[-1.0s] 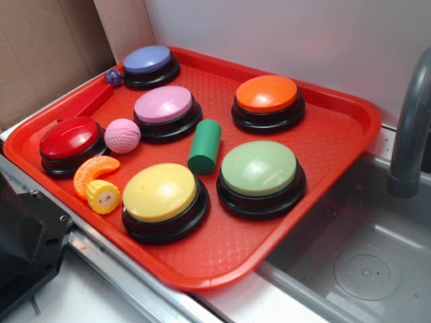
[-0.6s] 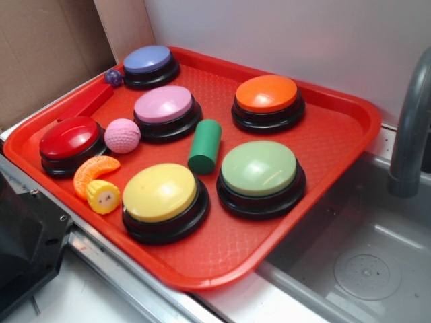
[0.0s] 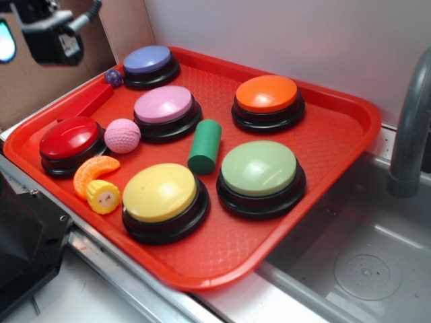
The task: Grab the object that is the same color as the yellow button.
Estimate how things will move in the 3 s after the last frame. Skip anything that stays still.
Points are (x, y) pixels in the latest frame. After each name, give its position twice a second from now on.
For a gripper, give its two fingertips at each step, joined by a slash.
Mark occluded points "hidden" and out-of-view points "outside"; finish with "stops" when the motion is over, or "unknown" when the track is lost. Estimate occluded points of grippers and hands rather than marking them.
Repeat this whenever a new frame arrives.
yellow toy banana piece: (103, 196) (103, 196) (103, 196) (110, 197) (112, 195) (113, 192) (113, 190)
yellow button with black base: (165, 203) (165, 203) (165, 203) (170, 206) (172, 207) stops
robot's right gripper: (12, 60)/(65, 61) (38, 140)/(99, 128) (68, 180)/(127, 167) (96, 203)/(151, 183) (105, 203)/(152, 184) (111, 204)/(146, 193) (102, 170)/(137, 164)

